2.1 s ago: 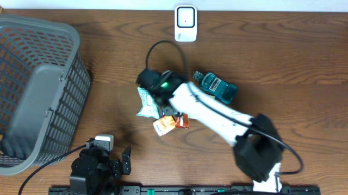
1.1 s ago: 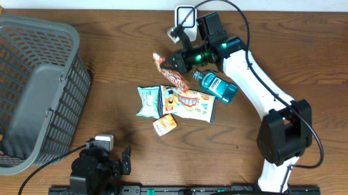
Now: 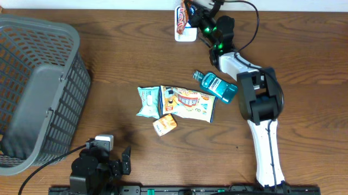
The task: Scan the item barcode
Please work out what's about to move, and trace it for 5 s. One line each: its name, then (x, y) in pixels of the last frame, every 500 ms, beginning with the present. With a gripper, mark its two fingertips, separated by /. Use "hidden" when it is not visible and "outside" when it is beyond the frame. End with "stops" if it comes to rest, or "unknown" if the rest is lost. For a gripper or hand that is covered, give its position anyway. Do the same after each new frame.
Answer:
red candy bar: (182, 15) (190, 8) (195, 8) (198, 12) (202, 17) hidden hidden hidden (345, 100) stops
robot's right gripper: outside outside outside (187, 1)/(187, 1) (189, 11)/(189, 11) outside (346, 78)/(346, 78) (347, 81)/outside (307, 6)/(338, 7) (203, 64)/(221, 49) (201, 82)/(216, 68)

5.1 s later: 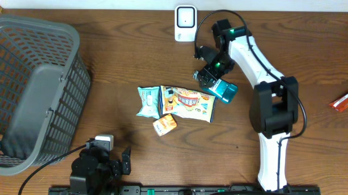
blue mouthwash bottle: (216, 87) (216, 87) (210, 82) (201, 73) (193, 65) (182, 56) (170, 52) (167, 54) (164, 55) stops
robot's right gripper: (201, 85)/(216, 71) (201, 85)/(213, 73) (196, 80)/(205, 71) (187, 65)/(196, 55) (183, 57)/(192, 48) (174, 48)/(184, 37) (153, 44)/(161, 33) (150, 50)/(162, 35) (152, 26)/(176, 15) (159, 27)/(185, 37) (126, 48)/(155, 53)

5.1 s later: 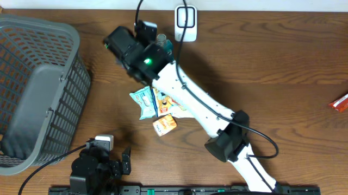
blue mouthwash bottle: (164, 55) (164, 55) hidden hidden (160, 64) (157, 64) (152, 63) stops
robot's right gripper: (129, 51)/(157, 57) (141, 40)/(166, 52) (155, 42)/(174, 52) (162, 50)/(168, 51) (155, 63)/(161, 60) (148, 64)/(152, 59) (145, 67)/(156, 54) (144, 69)/(158, 53) (139, 62)/(152, 40) (137, 62)/(148, 41) (135, 60)/(146, 41)

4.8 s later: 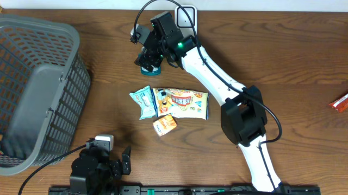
blue mouthwash bottle: (151, 62) (151, 61) (152, 64) (172, 73) (187, 80) (196, 75) (206, 49) hidden (188, 10) (191, 16) (219, 21)
robot's right gripper: (136, 62)/(147, 42) (136, 58)/(144, 46) (140, 57)/(144, 52) (161, 62)/(166, 58) (176, 64)/(182, 61) (186, 62)/(191, 58) (195, 33)/(201, 29) (185, 8)/(191, 4) (171, 7)/(174, 3) (173, 15)/(175, 11) (202, 15)/(204, 11)

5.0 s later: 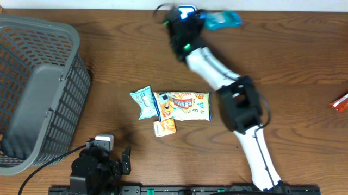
blue mouthwash bottle: (219, 21) (297, 55) (332, 87) (336, 90) stops
large cream printed pouch: (183, 106) (183, 106) (183, 106) (183, 106) (183, 106) (183, 106) (181, 106) (177, 103) (183, 98) (189, 92) (202, 89)
robot's right gripper: (202, 15)/(204, 11) (289, 40)/(295, 37) (325, 60)/(338, 60) (297, 38)/(326, 39) (208, 57)/(235, 47) (174, 112)/(192, 92) (180, 123)/(190, 107) (182, 117)/(182, 117) (180, 115)/(180, 115) (178, 115)/(178, 115) (200, 103)/(200, 103)

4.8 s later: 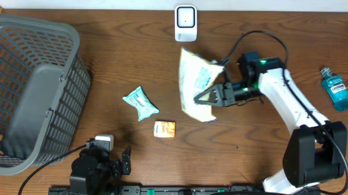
large cream printed pouch: (200, 85) (205, 96) (207, 99) (211, 96) (216, 93) (201, 63) (182, 52) (176, 15) (175, 14) (175, 13) (240, 33)
robot's right gripper: (194, 100)/(194, 100) (200, 110)/(200, 110) (202, 111)/(202, 111) (206, 110)/(206, 110) (211, 112)/(211, 112) (199, 76)/(199, 76) (183, 62)/(183, 62) (175, 21)/(175, 21) (172, 23)/(172, 23) (188, 31)/(188, 31) (266, 34)/(266, 34)

